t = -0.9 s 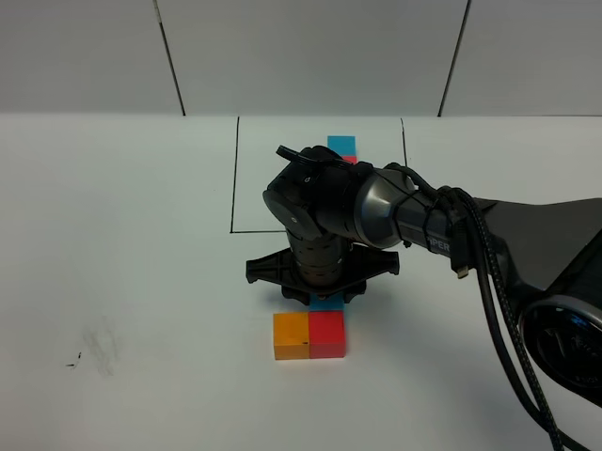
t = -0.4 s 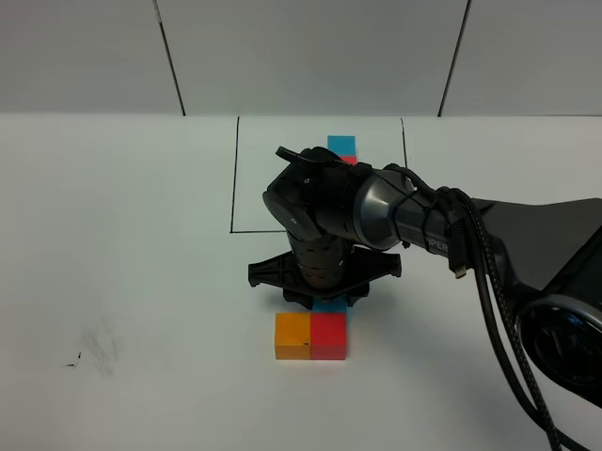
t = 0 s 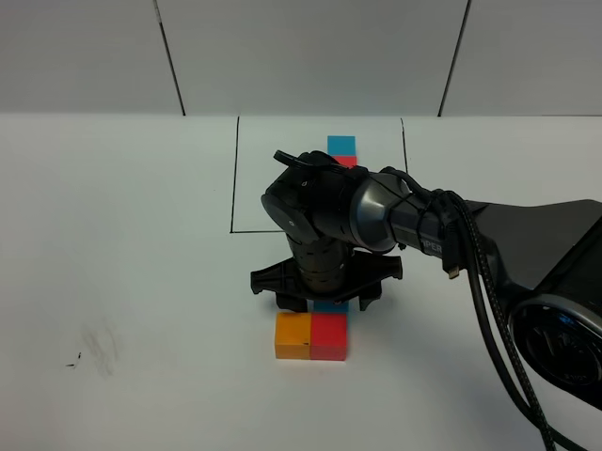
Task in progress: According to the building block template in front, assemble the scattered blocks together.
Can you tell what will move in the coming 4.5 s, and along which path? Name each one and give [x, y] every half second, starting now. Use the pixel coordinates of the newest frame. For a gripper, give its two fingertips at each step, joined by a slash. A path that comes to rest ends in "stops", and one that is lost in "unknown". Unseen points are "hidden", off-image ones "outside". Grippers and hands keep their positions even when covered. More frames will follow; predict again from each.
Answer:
black robot gripper: [304, 312]/[362, 309] [272, 280]/[359, 268] [282, 108]/[374, 78] outside outside outside outside outside outside outside

